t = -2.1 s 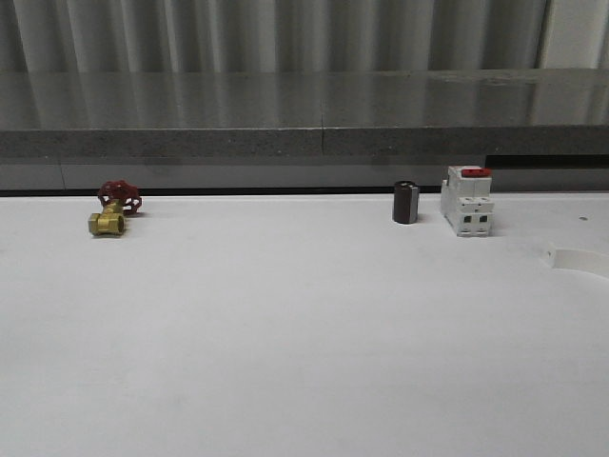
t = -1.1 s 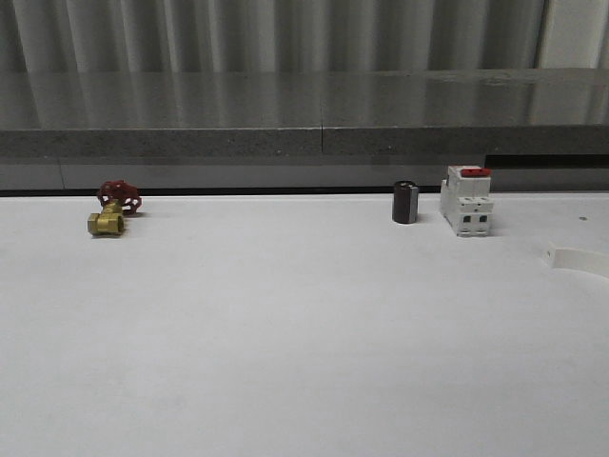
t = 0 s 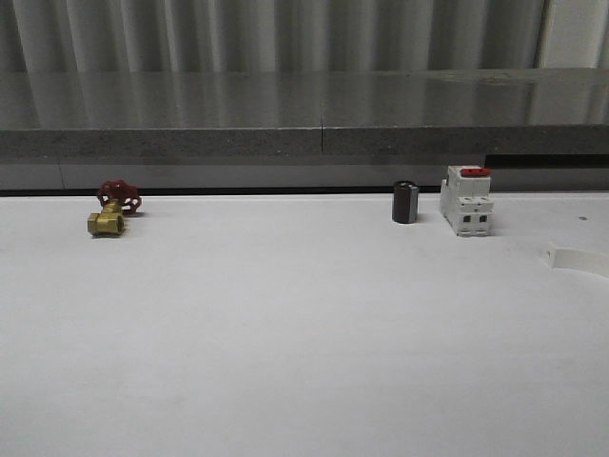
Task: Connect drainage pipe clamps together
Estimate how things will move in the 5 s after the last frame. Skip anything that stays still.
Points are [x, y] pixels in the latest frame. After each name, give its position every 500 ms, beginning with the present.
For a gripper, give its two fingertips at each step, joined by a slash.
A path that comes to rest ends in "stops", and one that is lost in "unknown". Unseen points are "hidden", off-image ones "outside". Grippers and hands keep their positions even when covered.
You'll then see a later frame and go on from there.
white half-ring pipe clamp: hidden hidden hidden hidden hidden hidden hidden hidden [127, 202] [236, 253] [250, 283]
robot's left gripper: outside outside outside outside outside outside outside outside [96, 195]/[113, 191] [204, 278]/[220, 276] [212, 286]/[236, 282]

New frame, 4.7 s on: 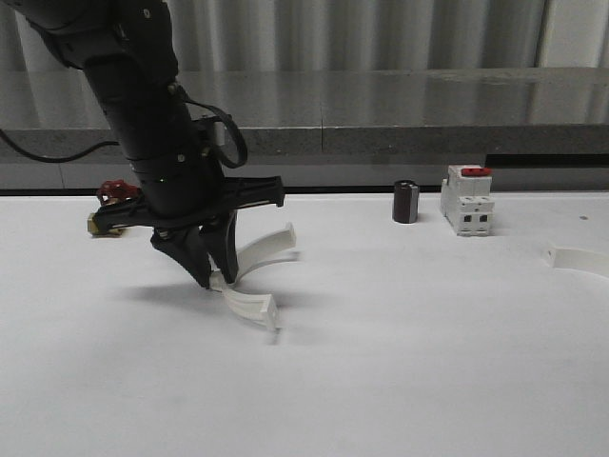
robot's left gripper: [212, 283]/[229, 281] [200, 290]/[252, 281] [183, 174]/[249, 165] outside outside outside stops

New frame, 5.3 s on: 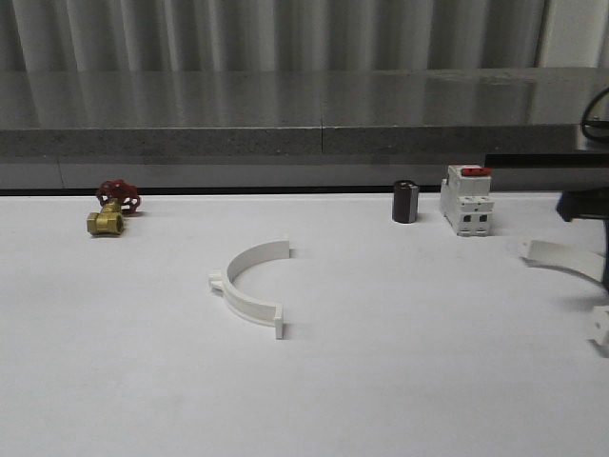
white half-ring pipe clamp: [583, 286] [429, 232] [350, 267] [340, 274] [331, 281] [321, 288] stops
robot's right gripper: outside [447, 234]/[470, 236] [370, 266]/[392, 267] [354, 272]/[375, 274] [343, 286]/[364, 288] [332, 281]/[366, 286] [324, 264]/[367, 269] [476, 62]/[530, 68] outside outside outside

